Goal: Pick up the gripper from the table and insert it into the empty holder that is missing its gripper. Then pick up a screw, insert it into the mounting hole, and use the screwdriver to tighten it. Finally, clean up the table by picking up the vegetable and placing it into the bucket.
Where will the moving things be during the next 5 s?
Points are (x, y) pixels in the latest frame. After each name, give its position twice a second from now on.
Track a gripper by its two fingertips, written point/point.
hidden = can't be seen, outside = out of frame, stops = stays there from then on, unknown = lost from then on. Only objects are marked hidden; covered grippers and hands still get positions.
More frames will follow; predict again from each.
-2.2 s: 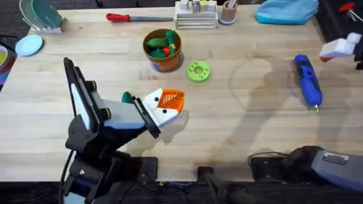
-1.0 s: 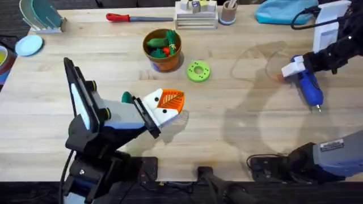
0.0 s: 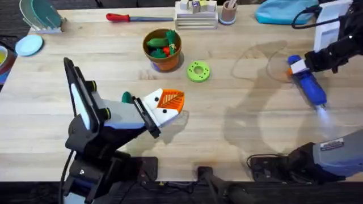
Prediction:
blue electric screwdriver: (307, 81) (311, 76) (316, 72) (341, 37) (246, 15) (179, 21) (153, 37) (146, 41) (143, 40) (143, 40) (142, 32)
right gripper: (289, 73)/(303, 69) (296, 67)/(311, 64) (303, 60)/(319, 59) (340, 10)/(358, 12) (242, 3)/(255, 4) (167, 7)/(177, 0) (137, 21)/(146, 5) (129, 31)/(139, 12) (126, 36)/(136, 18) (126, 38)/(136, 19) (124, 27)/(134, 12)

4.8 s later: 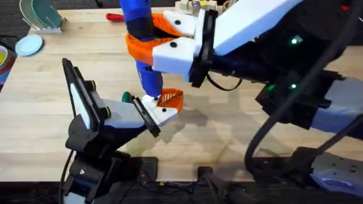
blue electric screwdriver: (143, 39) (139, 20) (184, 20) hidden hidden hidden (243, 57) stops
left gripper: (181, 90)/(183, 93) (181, 90)/(183, 93) (181, 90)/(183, 93) (181, 90)/(183, 93) (181, 90)/(183, 93) (178, 86)/(187, 98) (159, 73)/(184, 92) (131, 62)/(161, 70) (116, 67)/(143, 70) (113, 89)/(144, 88) (114, 100)/(139, 99)
right gripper: (126, 38)/(136, 19) (121, 10)/(132, 0) (172, 5)/(181, 0) (227, 47)/(229, 34) (236, 72)/(233, 51) (234, 75)/(239, 37) (226, 58)/(248, 32) (219, 45)/(242, 29) (212, 44)/(234, 27) stops

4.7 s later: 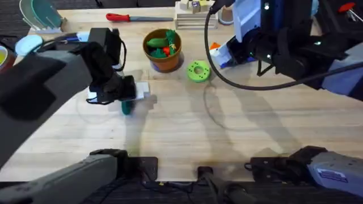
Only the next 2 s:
dark green toy cucumber: (127, 103) (126, 103) (124, 96) (128, 47) (146, 35)
left gripper: (110, 97)/(142, 95) (116, 102)/(137, 102) (117, 97)/(132, 98) (121, 48)/(136, 48) (139, 34)/(153, 31)

